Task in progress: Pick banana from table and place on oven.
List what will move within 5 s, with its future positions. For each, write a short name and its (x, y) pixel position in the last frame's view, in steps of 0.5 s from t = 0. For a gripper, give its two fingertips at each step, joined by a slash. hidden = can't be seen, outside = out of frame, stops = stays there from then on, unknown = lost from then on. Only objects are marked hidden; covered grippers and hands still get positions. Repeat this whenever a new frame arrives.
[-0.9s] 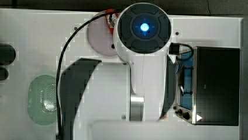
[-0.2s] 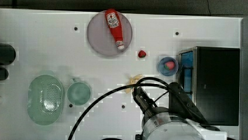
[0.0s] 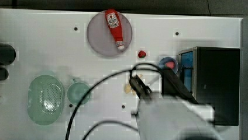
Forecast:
yellow peeled banana: (134, 84) hidden (134, 84) (132, 85) (129, 84) (127, 84) (130, 85) (155, 85) (191, 85) hidden (219, 87)
gripper: (156, 107)/(138, 84) (138, 89)/(125, 74) (137, 85)/(127, 72) (139, 89)/(129, 77) (134, 87)/(128, 81) (134, 84)/(130, 79) (135, 82)/(129, 75) (165, 85)/(158, 74) (209, 86)/(203, 77) (231, 100)/(223, 93) (242, 97)/(223, 83)

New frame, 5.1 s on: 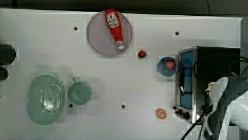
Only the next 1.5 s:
gripper: (244, 96)/(224, 82) (214, 89)/(194, 76) (162, 77)/(141, 58) (132, 84)/(111, 66)

